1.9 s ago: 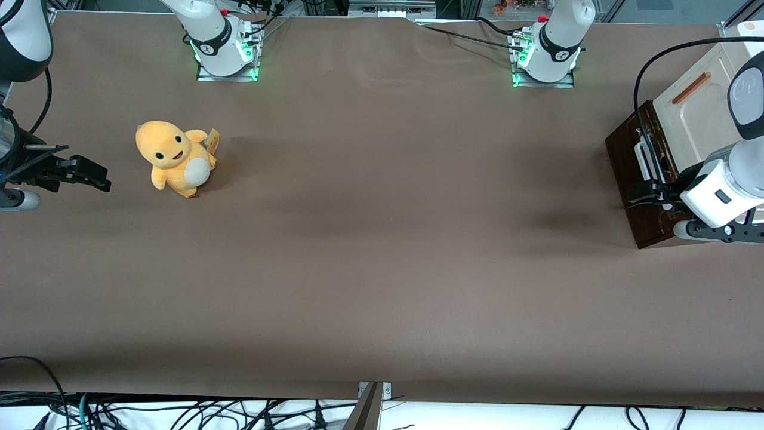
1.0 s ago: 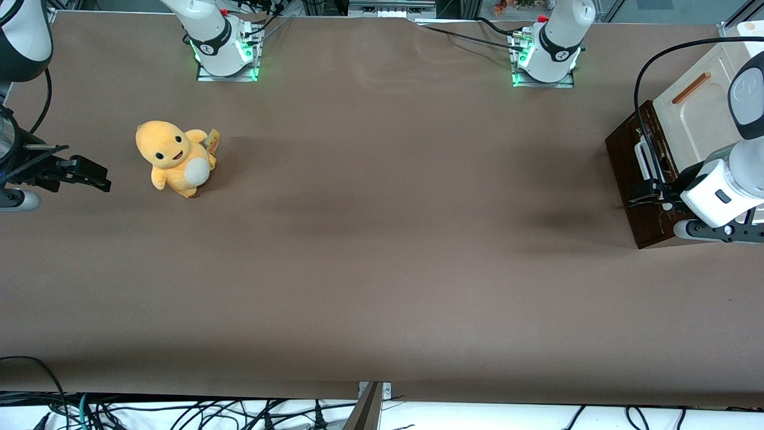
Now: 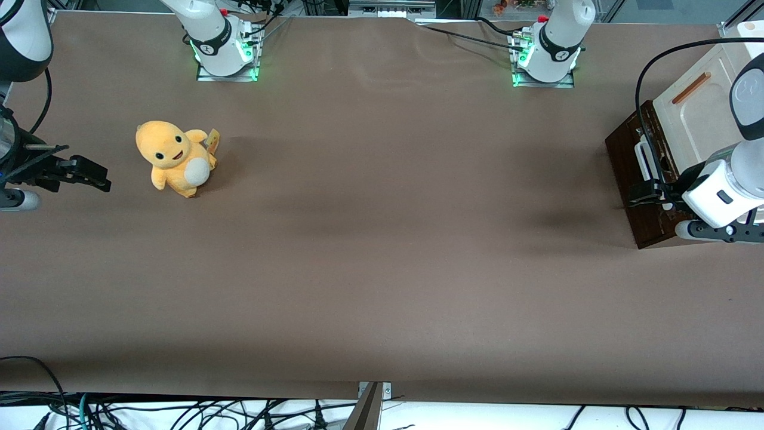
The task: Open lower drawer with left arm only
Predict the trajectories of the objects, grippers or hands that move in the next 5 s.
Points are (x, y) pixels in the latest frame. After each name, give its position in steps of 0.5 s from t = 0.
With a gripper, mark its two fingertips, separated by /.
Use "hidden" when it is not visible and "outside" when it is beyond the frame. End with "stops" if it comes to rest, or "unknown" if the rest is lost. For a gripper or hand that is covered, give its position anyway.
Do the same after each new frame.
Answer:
gripper: (630, 202)/(675, 205) (639, 195)/(686, 198) (639, 190)/(689, 189) (637, 188)/(689, 181) (623, 188)/(669, 177) (618, 184)/(658, 172) (617, 181)/(651, 167) (617, 185)/(648, 170) (621, 185)/(650, 172) (626, 184)/(654, 171) (629, 182)/(656, 170)

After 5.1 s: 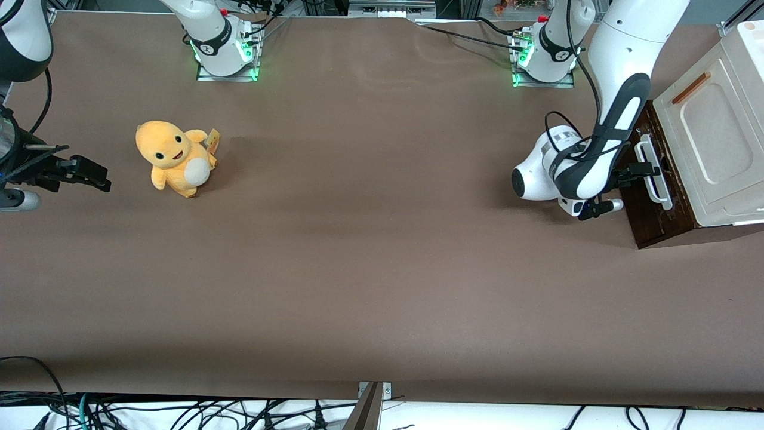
wooden drawer with white handle: (683, 170) (683, 170) (683, 170) (683, 170) (683, 170) (682, 170) (682, 170) (681, 170) (677, 170) (670, 171) (664, 171)
gripper: (632, 182)/(659, 170) (634, 179)/(661, 168) (636, 177)/(661, 167) (640, 177)/(663, 167) (646, 176)/(661, 169) (648, 175)/(660, 170) (650, 174)/(656, 172) (650, 175)/(655, 172) (644, 175)/(649, 173) (636, 175)/(642, 173) (631, 174)/(637, 172)

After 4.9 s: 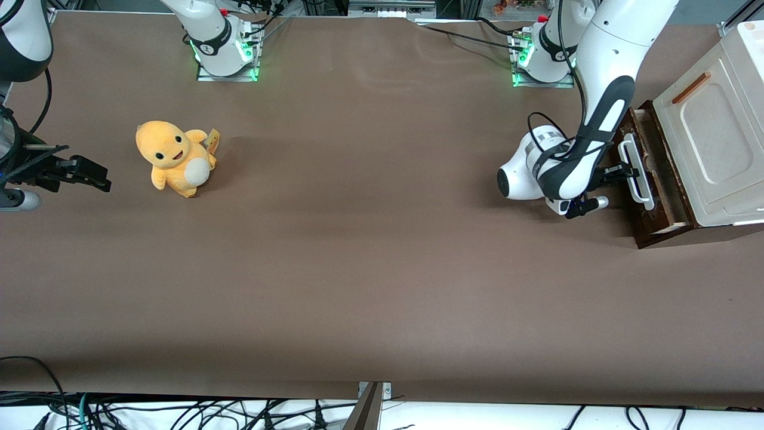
wooden drawer with white handle: (665, 171) (660, 171) (657, 171) (654, 172) (650, 172) stops
gripper: (632, 174)/(638, 172) (626, 174)/(632, 172) (623, 174)/(629, 172) (620, 174)/(626, 172) (615, 175)/(621, 172) (607, 172)/(617, 167) (596, 175)/(618, 164) (576, 184)/(606, 169) (564, 189)/(599, 176) (561, 193)/(602, 183) (567, 199)/(612, 190)

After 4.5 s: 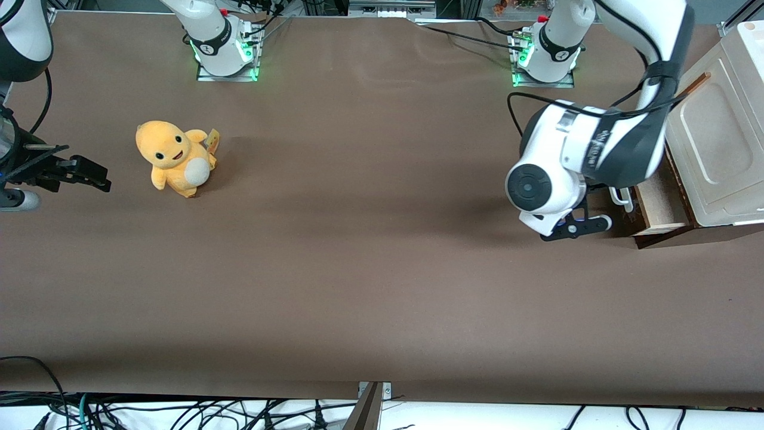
gripper: (561, 193)/(602, 183) (567, 199)/(612, 190) (586, 200)/(635, 194) (605, 205)/(654, 201) (624, 209)/(671, 208) (634, 208)/(681, 214) (631, 211)/(677, 218) (633, 213)/(679, 219) (639, 219)/(685, 224) stops

